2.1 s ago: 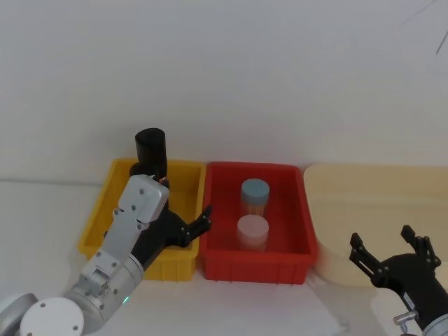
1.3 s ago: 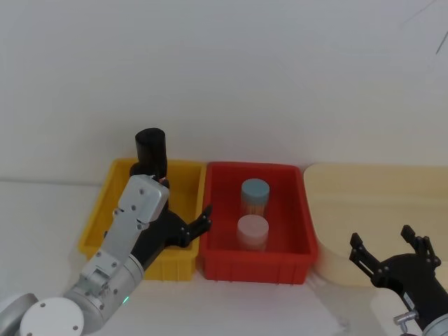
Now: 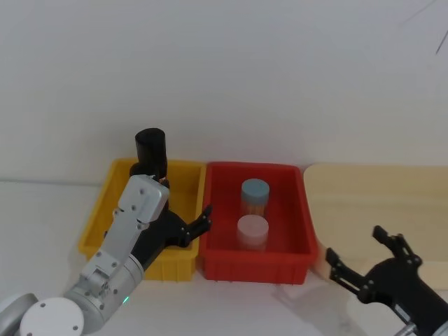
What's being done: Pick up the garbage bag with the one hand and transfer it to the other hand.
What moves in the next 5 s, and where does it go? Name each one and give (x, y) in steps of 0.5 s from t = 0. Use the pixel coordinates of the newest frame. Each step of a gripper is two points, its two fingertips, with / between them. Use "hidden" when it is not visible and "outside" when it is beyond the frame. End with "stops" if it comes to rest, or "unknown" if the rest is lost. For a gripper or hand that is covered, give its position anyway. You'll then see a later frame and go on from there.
pink-lidded toothpick jar: (253, 238) (253, 238) (253, 238) (253, 238) (253, 238) (253, 238) (256, 235) (261, 226) (294, 180) (346, 149) (377, 171)
robot's right gripper: (328, 253)/(373, 230) (286, 257)/(326, 227) (261, 252)/(297, 221) (238, 247)/(272, 215) (231, 241)/(264, 211) (232, 233)/(265, 206) (236, 230)/(260, 210) (240, 222)/(262, 204) (278, 164)/(303, 148) (335, 128)/(364, 115) (365, 156)/(393, 144)

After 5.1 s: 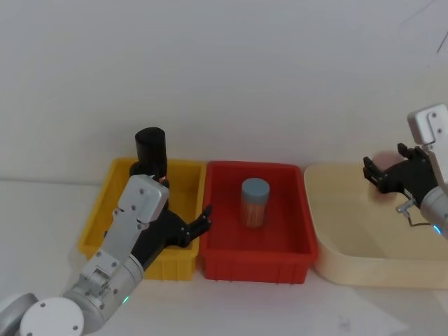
pink-lidded toothpick jar: (385, 176) (399, 208) (403, 219) stops
black garbage bag roll: (146, 206) (146, 206) (146, 206) (146, 206) (146, 206) (146, 206) (146, 206) (147, 206) (150, 206) (152, 206) (158, 201)
robot's left gripper: (170, 179)/(211, 204) (170, 179)/(211, 205) (170, 179)/(211, 204) (178, 179)/(219, 206) (172, 198)/(214, 224) (135, 207)/(181, 229) (102, 194)/(148, 212) (105, 181)/(147, 198) (133, 176)/(170, 193) (153, 179)/(178, 193) (160, 182)/(176, 191)
robot's right gripper: (366, 161)/(396, 148) (366, 173)/(408, 154) (368, 175)/(409, 157) stops

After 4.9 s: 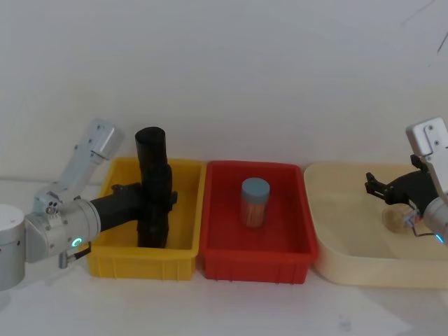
black garbage bag roll: (155, 207) (170, 178) (185, 150) (212, 149) (235, 149) (239, 148) (246, 139) (255, 135) (265, 137) (275, 139) (276, 139)
robot's left gripper: (160, 182)/(176, 191) (164, 160)/(178, 167) (192, 121)/(205, 129) (231, 120)/(242, 127) (244, 121)/(256, 128) (248, 121)/(259, 129) (252, 109)/(264, 116) (268, 105)/(279, 112) (281, 110)/(291, 116) (284, 111)/(295, 118) (285, 112)/(296, 118)
robot's right gripper: (368, 176)/(409, 158) (368, 176)/(409, 158) (368, 176)/(409, 158) (368, 176)/(409, 158) (360, 175)/(401, 155) (340, 176)/(379, 157) (319, 186)/(358, 171) (312, 182)/(350, 167) (303, 170)/(341, 154) (287, 169)/(322, 150) (273, 174)/(307, 153)

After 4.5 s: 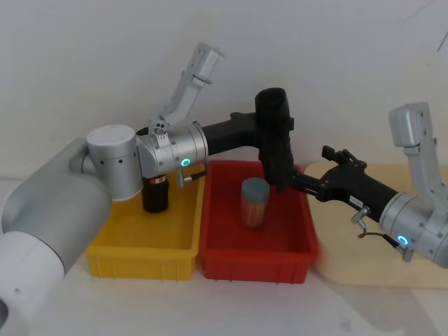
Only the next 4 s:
pink-lidded toothpick jar: hidden hidden (404, 218) hidden hidden hidden hidden (408, 220) (424, 225)
black garbage bag roll: (275, 139) (276, 139) (277, 139) (277, 139) (277, 139) (287, 137) (305, 136) (351, 148) (376, 190)
robot's left gripper: (284, 111)/(295, 118) (285, 112)/(296, 118) (286, 112)/(296, 119) (286, 112)/(296, 119) (286, 112)/(296, 118) (282, 109)/(302, 121) (278, 107)/(306, 124) stops
robot's right gripper: (287, 169)/(322, 150) (273, 174)/(307, 153) (260, 172)/(294, 152) (251, 164)/(286, 145) (251, 157)/(277, 143) (256, 154)/(276, 144) (285, 150)/(306, 141) (340, 156)/(362, 148) (377, 176)/(413, 163)

